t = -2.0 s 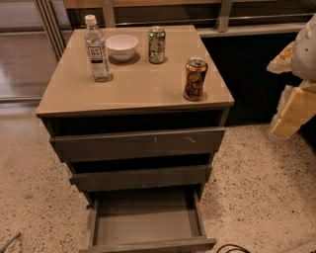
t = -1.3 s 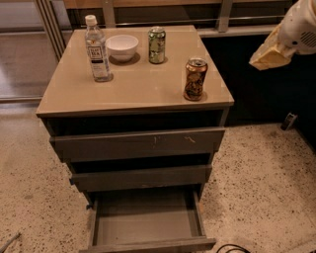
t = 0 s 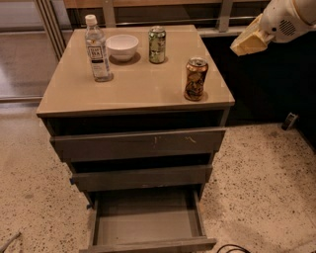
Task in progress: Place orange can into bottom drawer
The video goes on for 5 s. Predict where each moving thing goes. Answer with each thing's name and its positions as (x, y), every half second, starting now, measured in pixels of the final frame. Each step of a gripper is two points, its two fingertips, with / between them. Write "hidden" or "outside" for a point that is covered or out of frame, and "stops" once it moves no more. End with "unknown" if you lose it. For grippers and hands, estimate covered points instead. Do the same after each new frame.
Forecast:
robot gripper: (235, 52)/(232, 47) (224, 61)/(226, 46) (212, 69)/(220, 45) (209, 78)/(225, 36) (201, 82)/(217, 46) (195, 85)/(211, 47) (188, 87)/(203, 50) (187, 85)/(197, 56) (187, 80)/(190, 64) (187, 82)/(191, 66) (188, 83)/(192, 67)

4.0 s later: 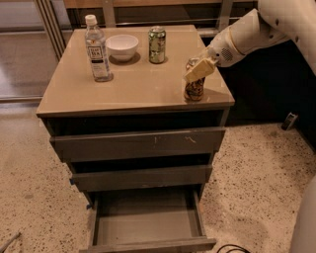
orange can: (196, 79) (196, 81) (196, 82) (199, 85) (197, 104) (195, 125) (193, 132) (187, 155) (185, 168) (185, 175) (184, 182)
robot gripper: (187, 80)/(190, 64) (187, 82)/(191, 66) (188, 83)/(192, 67) (189, 86)/(193, 69) (187, 107)/(191, 88) (186, 128)/(188, 108) (184, 135)/(187, 115) (179, 160)/(182, 139) (178, 174)/(179, 152) (177, 182)/(178, 160) (177, 190)/(178, 168)

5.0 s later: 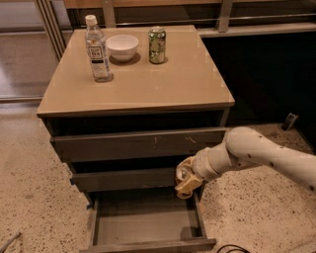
orange can: (184, 182) (182, 193) (181, 204) (178, 207) (173, 211) (170, 215) (168, 217) (167, 219) stops
robot gripper: (177, 190)/(178, 168) (176, 200)/(177, 180) (175, 210)/(176, 191) (173, 214)/(173, 195) (168, 217)/(168, 200) (166, 221)/(165, 204) (164, 223)/(163, 206) (163, 224)/(162, 208) (161, 225)/(160, 208) stops

